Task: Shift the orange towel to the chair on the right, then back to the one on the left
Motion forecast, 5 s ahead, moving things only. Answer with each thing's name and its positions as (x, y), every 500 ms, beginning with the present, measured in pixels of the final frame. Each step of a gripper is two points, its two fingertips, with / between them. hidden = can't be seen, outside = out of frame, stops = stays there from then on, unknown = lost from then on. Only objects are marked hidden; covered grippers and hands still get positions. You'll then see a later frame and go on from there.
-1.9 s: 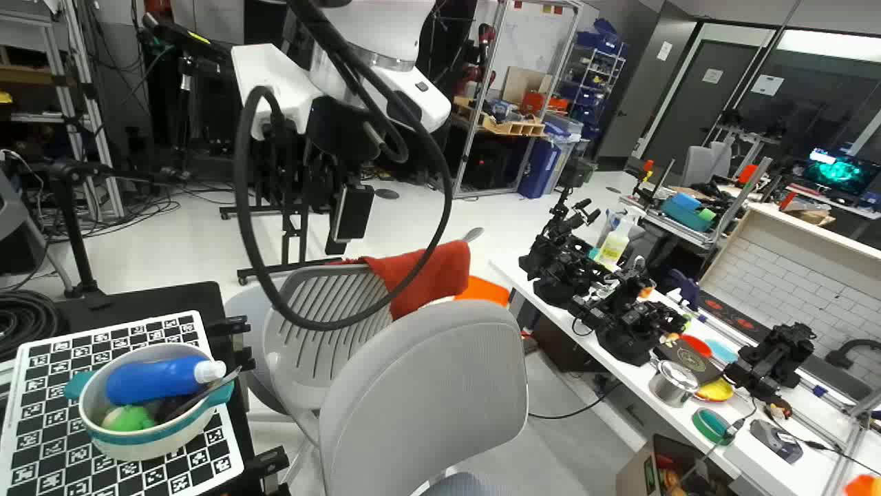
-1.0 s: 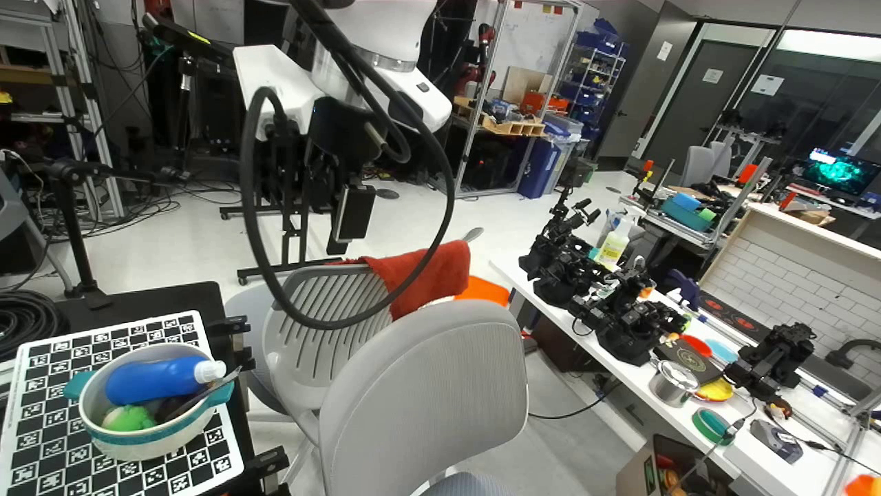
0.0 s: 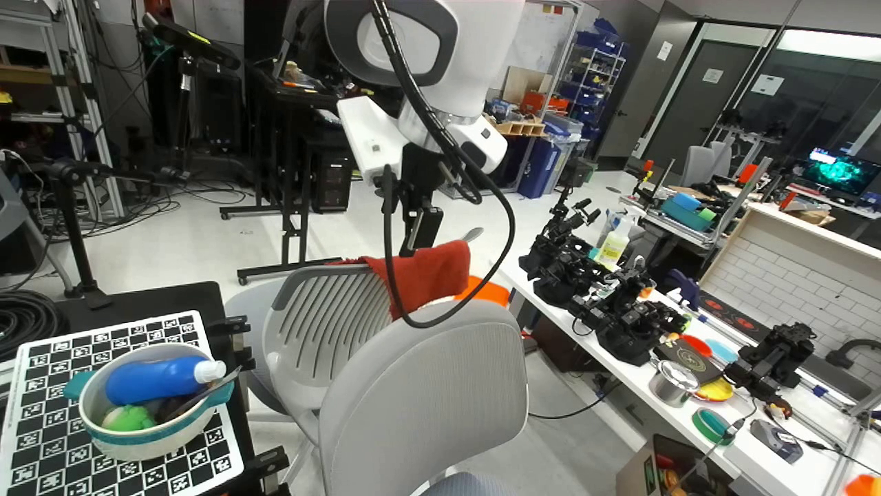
orange towel: (423, 277) (422, 277) (420, 277) (420, 274) (420, 278) (420, 283) (423, 290) (425, 297) stops
gray swivel chair with slatted back: (337, 344) (337, 344) (336, 344) (336, 345) (337, 347) (337, 349) (339, 354) (342, 359) stops
gripper: (405, 256)/(387, 216) (409, 266)/(396, 229) (407, 286)/(399, 262) (401, 270)/(399, 264) (399, 271)/(397, 265) (402, 279)/(399, 273) (414, 299)/(404, 286) (428, 287)/(399, 260) (415, 289)/(399, 274) (407, 310)/(382, 285) (396, 309)/(382, 295)

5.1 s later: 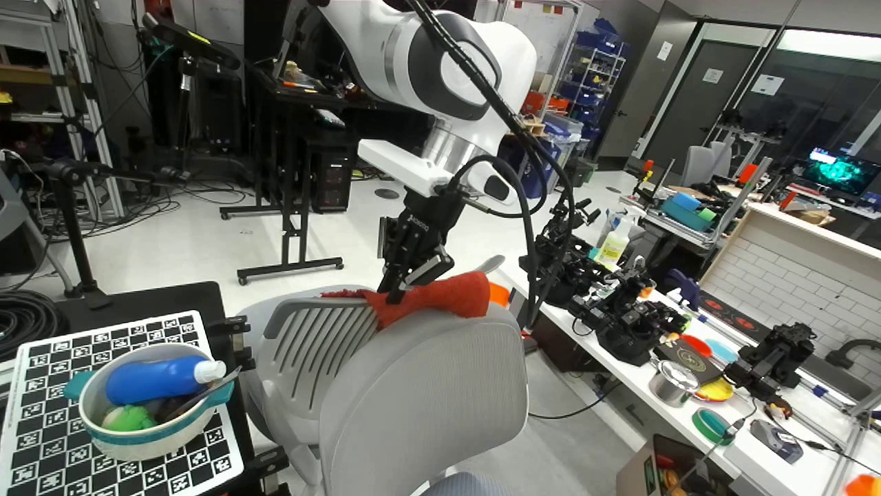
orange towel: (427, 302) (430, 300) (443, 310) (466, 332) (470, 337) (512, 368) (559, 404) (556, 414) (535, 415) (514, 416) (487, 388)
gripper: (393, 304)/(384, 296) (393, 298)/(390, 295) (444, 296)/(440, 292) (497, 317)/(491, 313) (516, 341)/(511, 335) (602, 350)/(594, 343) (628, 363)/(621, 356) (641, 367)/(633, 358) (570, 356)/(565, 350) (541, 355)/(536, 350) (508, 316)/(503, 313)

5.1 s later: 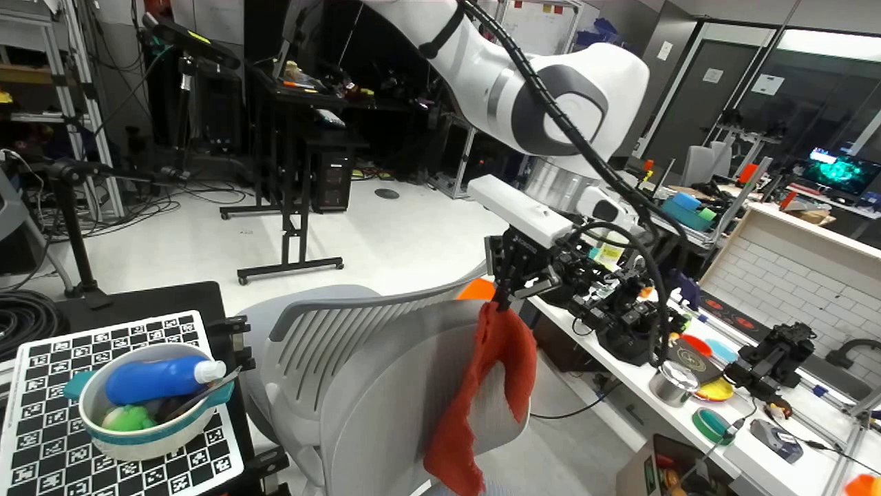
orange towel: (483, 384) (465, 374) (439, 378) (433, 375) (432, 372) (431, 365) stops
gray swivel chair with slatted back: (347, 365) (342, 363) (335, 361) (329, 358) (328, 357) (326, 354) (320, 345) (312, 337) (307, 331) stops
gripper: (501, 312)/(497, 308) (460, 301)/(456, 298) (439, 302)/(435, 299) (423, 300)/(419, 297) (421, 301)/(417, 297) (420, 286)/(415, 284) (410, 265)/(406, 263) (415, 269)/(394, 257) (427, 277)/(391, 255) stops

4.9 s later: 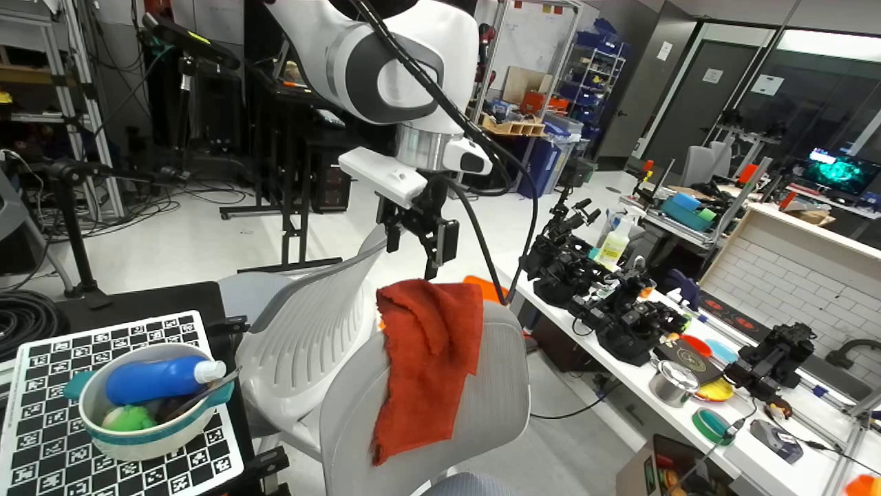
orange towel: (428, 361) (428, 361) (428, 361) (428, 360) (434, 352) (440, 344) (453, 291) (469, 215) (436, 176) (394, 211) (387, 230)
gripper: (429, 278)/(393, 253) (461, 295)/(425, 269) (477, 305)/(443, 279) (467, 307)/(445, 288) (459, 302)/(456, 299) (474, 283)/(472, 281) (487, 233)/(484, 231) (496, 159)/(493, 158) (458, 135)/(455, 135) (407, 174)/(404, 173) (386, 197)/(378, 195)

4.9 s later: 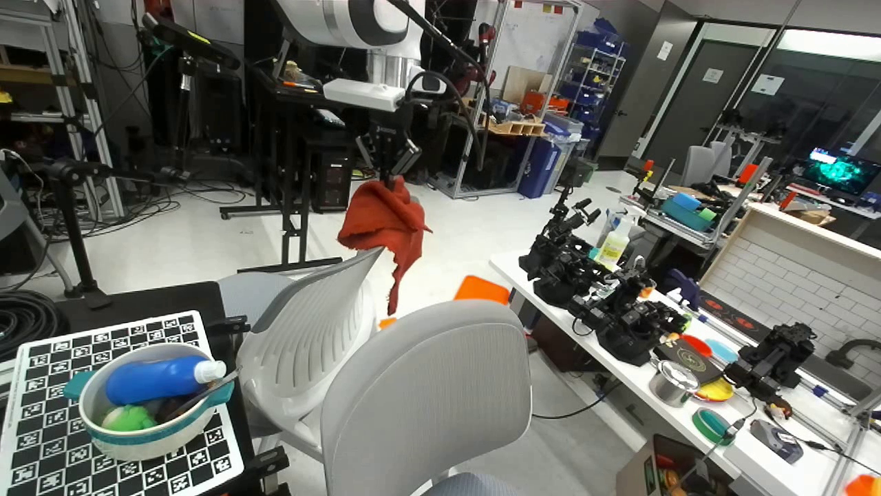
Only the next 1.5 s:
orange towel: (385, 226) (391, 243) stops
gripper: (389, 192)/(386, 192) (382, 204)/(360, 197) (397, 190)/(361, 180) (411, 179)/(374, 166)

